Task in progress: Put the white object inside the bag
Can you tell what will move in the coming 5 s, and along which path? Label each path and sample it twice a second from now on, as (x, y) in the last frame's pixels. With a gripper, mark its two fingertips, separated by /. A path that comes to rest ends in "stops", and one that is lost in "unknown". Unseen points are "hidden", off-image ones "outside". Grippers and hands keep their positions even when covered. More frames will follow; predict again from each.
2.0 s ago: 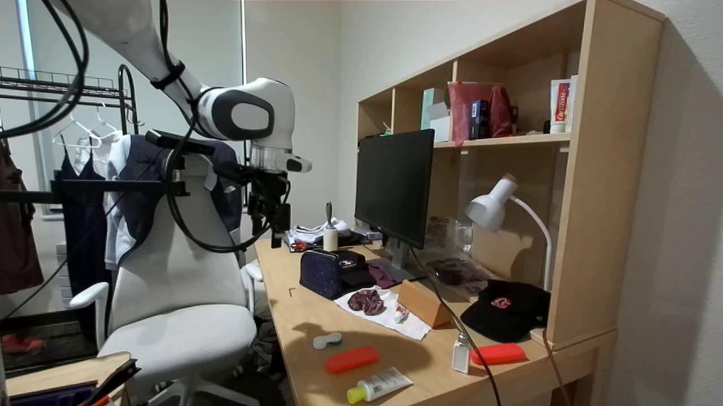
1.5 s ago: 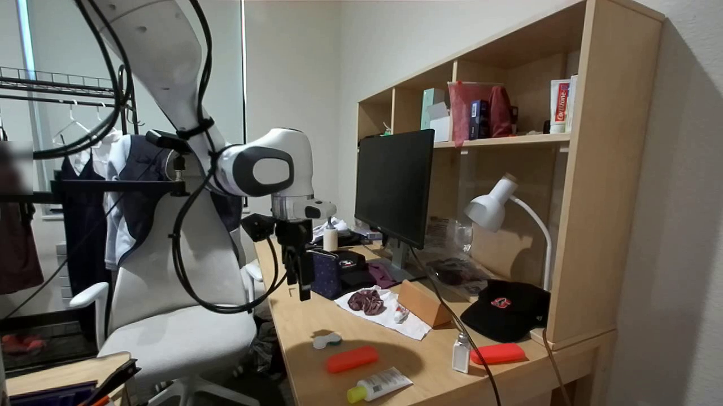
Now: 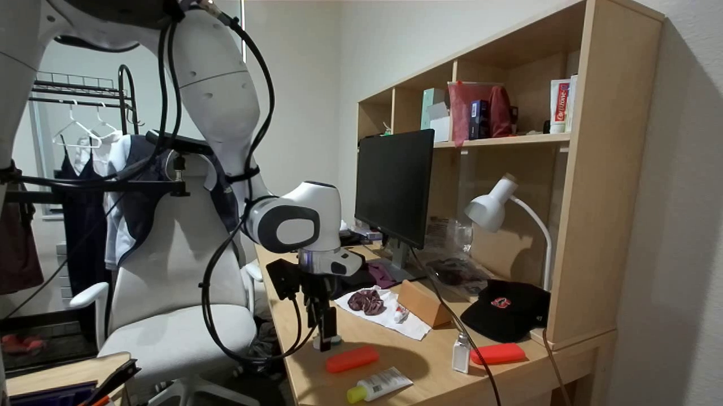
white contact lens case: (328, 341) (328, 340) (325, 328) (319, 300) (313, 272) (306, 254) (298, 247) (303, 242) (311, 238) (317, 235) (316, 237)
gripper: (325, 349)/(313, 327) (326, 352)/(309, 334) (329, 348)/(316, 334) (327, 348)/(322, 341) (318, 302)/(313, 297) (305, 245)/(299, 242) (300, 245)/(294, 242) (306, 257)/(298, 255) (322, 253)/(313, 253) (326, 244)/(317, 244) (330, 241)/(321, 241)

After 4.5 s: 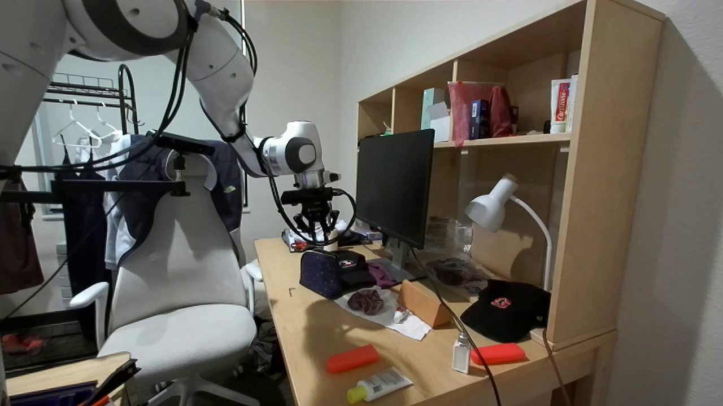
gripper: (326, 243)/(317, 244) (330, 241)/(320, 242) (325, 244)/(315, 245) (321, 249)/(311, 250) (322, 245)/(313, 247) (324, 246)/(315, 248) (327, 248)/(315, 250) (342, 237)/(318, 242) (364, 236)/(337, 239) (371, 261)/(344, 259) (366, 294)/(341, 286)

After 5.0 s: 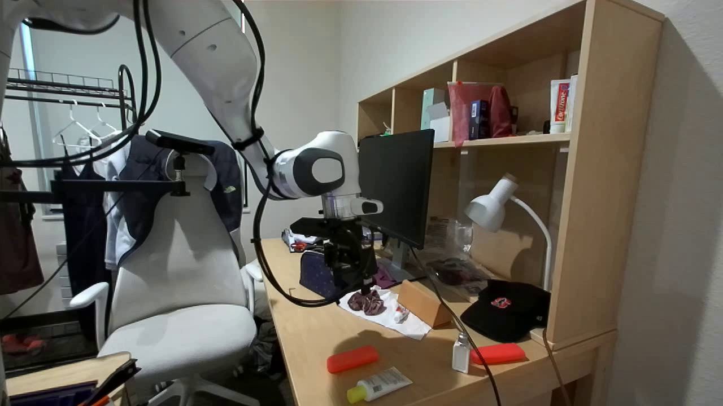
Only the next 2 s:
gripper: (366, 294)/(341, 286) (360, 309)/(334, 295) (313, 274)/(286, 266) (291, 277)/(263, 269) (292, 277)/(264, 269)

